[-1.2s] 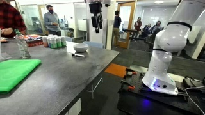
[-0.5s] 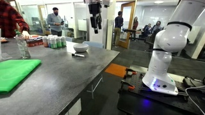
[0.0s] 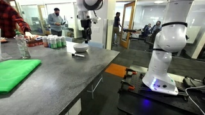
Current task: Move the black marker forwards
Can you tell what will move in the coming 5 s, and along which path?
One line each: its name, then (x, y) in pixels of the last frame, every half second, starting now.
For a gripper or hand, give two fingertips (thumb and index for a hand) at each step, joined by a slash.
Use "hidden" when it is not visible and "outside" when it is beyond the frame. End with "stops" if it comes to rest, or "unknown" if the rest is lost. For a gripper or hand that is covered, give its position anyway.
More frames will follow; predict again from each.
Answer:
black and white marker: (78, 55) (78, 55) (78, 55) (78, 55) (78, 55) (77, 55) (82, 54) (90, 56) (91, 55) (92, 55) (93, 55)
human hand on the left: (30, 37)/(34, 38) (31, 36)/(35, 37) (26, 33)/(29, 34) (12, 27)/(14, 28) outside outside (4, 29)/(5, 30) (10, 31)/(12, 32) (23, 30)/(25, 32) (36, 30)/(38, 32) (45, 30)/(47, 32)
human hand on the right: outside outside outside outside outside outside outside (15, 30)/(14, 32) (29, 30)/(29, 32) (43, 30)/(44, 33) (54, 32)/(56, 34)
gripper: (89, 40)/(87, 43) (84, 46)/(81, 50) (81, 50)/(79, 53) (83, 54)/(80, 57) (84, 57)/(82, 58) (83, 56)/(82, 57) (89, 55)/(89, 56) (98, 57)/(97, 58) (97, 58)/(97, 59) (96, 57)/(95, 58) (96, 57)/(94, 57)

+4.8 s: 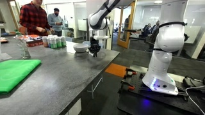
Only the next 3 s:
human hand on the left: (44, 30)/(46, 31) (47, 30)/(48, 32) (49, 32)/(51, 34) (50, 32)/(52, 35) stops
human hand on the right: (51, 30)/(53, 33) (58, 34)/(61, 36) stops
gripper: (96, 57)/(94, 57) (95, 58)/(93, 58) (94, 60)/(92, 60) (94, 60)/(92, 60) (96, 58)/(88, 57) (96, 53)/(86, 52) (99, 45)/(89, 47)

